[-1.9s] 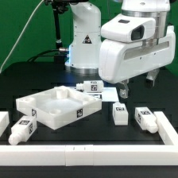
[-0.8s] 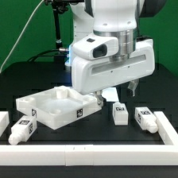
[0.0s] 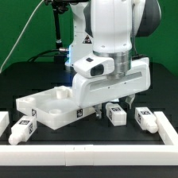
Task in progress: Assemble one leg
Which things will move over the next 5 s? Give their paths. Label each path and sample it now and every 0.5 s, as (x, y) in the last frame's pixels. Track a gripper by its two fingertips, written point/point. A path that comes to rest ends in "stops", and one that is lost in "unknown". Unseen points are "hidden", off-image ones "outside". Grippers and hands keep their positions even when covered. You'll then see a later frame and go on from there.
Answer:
white table leg with markers: (116, 114) (117, 114) (122, 93) (123, 94) (115, 98) stops
white table leg with markers: (146, 119) (146, 119) (146, 119) (146, 119) (146, 119) (146, 119) (146, 119) (146, 119) (146, 119) (147, 119) (148, 108)
gripper: (103, 118)/(124, 110) (109, 116)/(119, 112) (116, 94)/(126, 93) (118, 94)/(128, 93) (110, 98)/(120, 97) (105, 98)/(125, 97) (115, 91)/(139, 89) (125, 103)/(151, 99) (130, 112)/(156, 108) (135, 116)/(156, 113) (138, 111)/(149, 109)

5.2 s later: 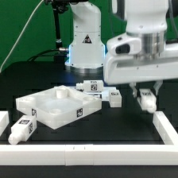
white table leg with markers: (147, 100) (147, 91) (143, 95) (141, 98) stops
gripper: (140, 96)/(152, 95) (142, 86)/(153, 85) (135, 93)/(145, 92) (135, 95)/(145, 95) (119, 71)/(142, 69) (93, 67)/(118, 62) (79, 73)/(103, 68) (39, 96)/(63, 89) (32, 102)/(55, 95) (25, 117)/(48, 109) (31, 115)/(40, 112)

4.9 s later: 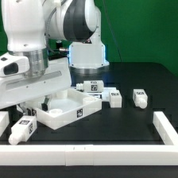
white square tabletop: (59, 107) (66, 103) (87, 98) (110, 119) (117, 125) (127, 132) stops
gripper: (29, 116)/(42, 111) (34, 110)/(36, 110) (56, 101)/(58, 101) (71, 119)/(73, 119) (77, 124)/(79, 124) (87, 133)/(89, 133) (82, 133)/(94, 133) (87, 102)/(114, 102) (93, 101)/(121, 102) (101, 96)/(127, 96) (106, 86)/(131, 85)

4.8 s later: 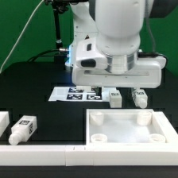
white table leg with markers: (115, 98) (115, 98) (115, 98) (115, 98) (115, 98) (117, 89) (120, 79) (125, 82) (132, 81) (151, 88) (155, 94)
gripper: (103, 94)/(128, 94) (106, 84)/(131, 82) (104, 91)/(128, 91) (103, 94)/(126, 94) (103, 97)/(125, 98) (110, 92)/(120, 93) (114, 80)/(125, 80) (122, 77)/(134, 77) (126, 78)/(139, 77) (145, 84)/(161, 83) (145, 87)/(161, 86)

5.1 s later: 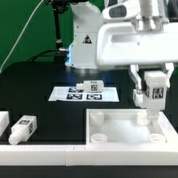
white table leg with markers: (155, 95) (161, 112) (160, 116) (159, 117) (159, 118) stops
gripper: (146, 91)/(161, 90) (152, 108)/(167, 107) (151, 111)/(166, 110) (150, 116)/(165, 115) (150, 116)/(164, 115) (141, 113)/(173, 111) (139, 115)/(174, 113) (142, 114)/(176, 112) (152, 114)/(167, 114) (153, 113)/(168, 117) (153, 112)/(161, 118)

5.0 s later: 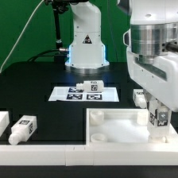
gripper: (153, 112)/(161, 118) (152, 110)/(165, 118) (145, 109)/outside (147, 114)/(176, 113) (152, 114)/(169, 114) (150, 113)/(162, 117) (150, 112)/(157, 117) (141, 108)/(171, 115) (141, 111)/(176, 113) (149, 112)/(172, 112) (154, 111)/(169, 114)

